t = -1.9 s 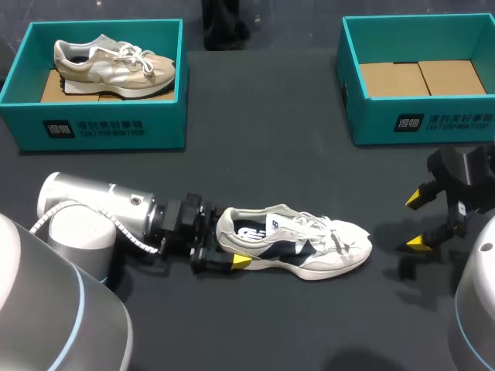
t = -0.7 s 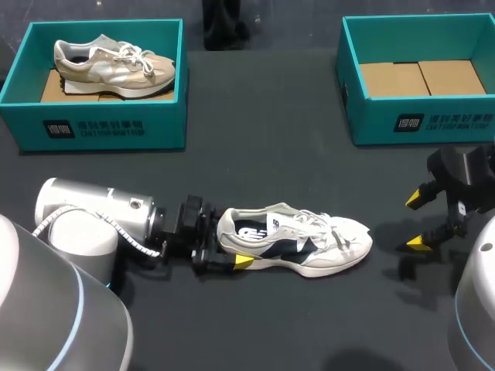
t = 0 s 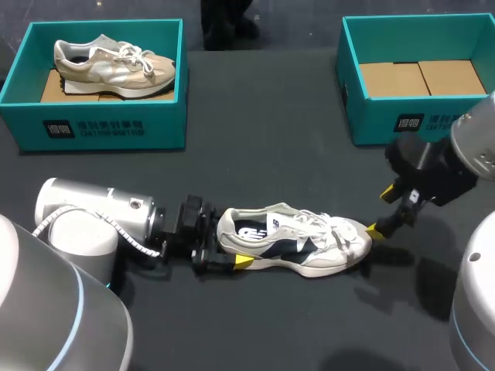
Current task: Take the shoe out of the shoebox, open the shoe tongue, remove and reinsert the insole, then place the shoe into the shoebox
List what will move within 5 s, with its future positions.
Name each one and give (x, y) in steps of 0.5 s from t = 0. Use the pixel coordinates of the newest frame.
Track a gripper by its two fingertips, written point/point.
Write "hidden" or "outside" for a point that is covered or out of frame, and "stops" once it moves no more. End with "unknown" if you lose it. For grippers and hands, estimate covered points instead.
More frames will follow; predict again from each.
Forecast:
robot's right gripper: (369, 235)/(383, 204) (323, 230)/(350, 202) (308, 226)/(341, 202) (273, 222)/(315, 206) (257, 221)/(301, 208) (257, 224)/(301, 212) (262, 225)/(304, 212) (269, 229)/(309, 214) (276, 237)/(315, 221) (288, 228)/(306, 222) (307, 227)/(308, 227)

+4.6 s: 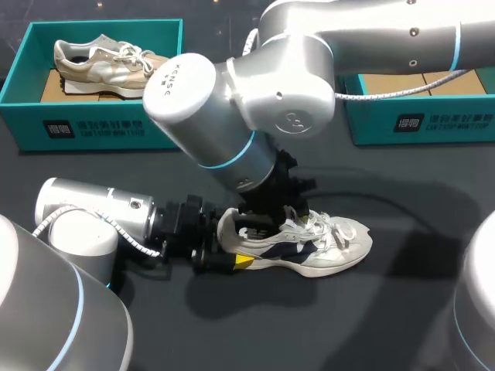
robot's right gripper: (292, 226)/(304, 222) (309, 227)/(310, 227) (312, 227)/(314, 227) (340, 234)/(341, 234) (343, 236)/(359, 236) (346, 243)/(383, 244) (341, 231)/(378, 227) (315, 208)/(342, 194) (284, 206)/(284, 205) (273, 211)/(273, 211) (265, 212)/(265, 212)

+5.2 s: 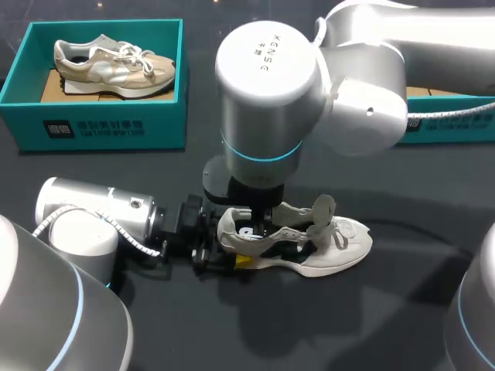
robot's right gripper: (259, 220)/(259, 220) (259, 227)/(259, 227) (257, 227)/(257, 227) (258, 238)/(258, 238) (271, 236)/(272, 236) (281, 239)/(282, 228) (282, 239)/(283, 223) (281, 247)/(282, 236) (282, 243)/(282, 242) (286, 241)/(286, 240) (292, 237)/(292, 236)

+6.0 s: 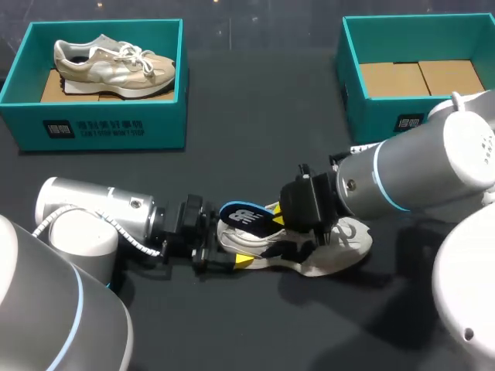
black insole with blue edge: (284, 230) (280, 229) (275, 228) (274, 228) (274, 228) (274, 228) (274, 228) (275, 228) (258, 221) (244, 208) (246, 194)
robot's right gripper: (275, 220)/(275, 219) (265, 222)/(264, 217) (262, 223)/(260, 206) (262, 220)/(259, 205) (263, 224)/(258, 209) (261, 225)/(254, 211) (254, 230)/(249, 220) (252, 230)/(250, 225) (236, 223)/(235, 221) (226, 217)/(225, 216) (223, 185)/(222, 183)

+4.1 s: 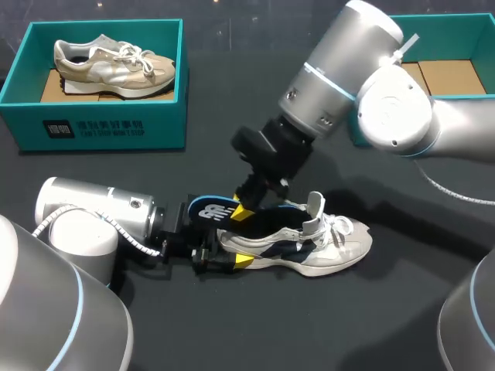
black insole with blue edge: (254, 220) (241, 205) (249, 191) (247, 173) (265, 180) (276, 182) (285, 192) (279, 203) (280, 211) (286, 222) (293, 230)
robot's right gripper: (234, 221)/(233, 220) (221, 211)/(220, 209) (227, 186)/(226, 184) (226, 168)/(225, 166) (244, 172)/(243, 170) (256, 170)/(255, 168) (267, 179)/(266, 177) (257, 189)/(256, 187) (264, 194)/(263, 192) (274, 205)/(273, 203) (282, 213)/(282, 211)

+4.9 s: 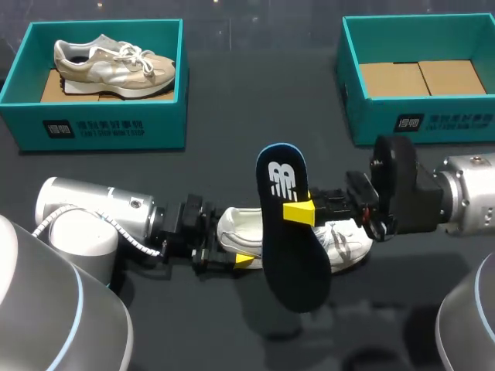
robot's left gripper: (254, 227)/(252, 259) (255, 226)/(253, 258) (247, 221)/(245, 256) (227, 219)/(222, 253) (222, 211)/(212, 245) (224, 200)/(216, 236) (227, 200)/(220, 237) (244, 190)/(235, 227) (270, 185)/(263, 222) (282, 197)/(277, 225) (284, 208)/(280, 226)

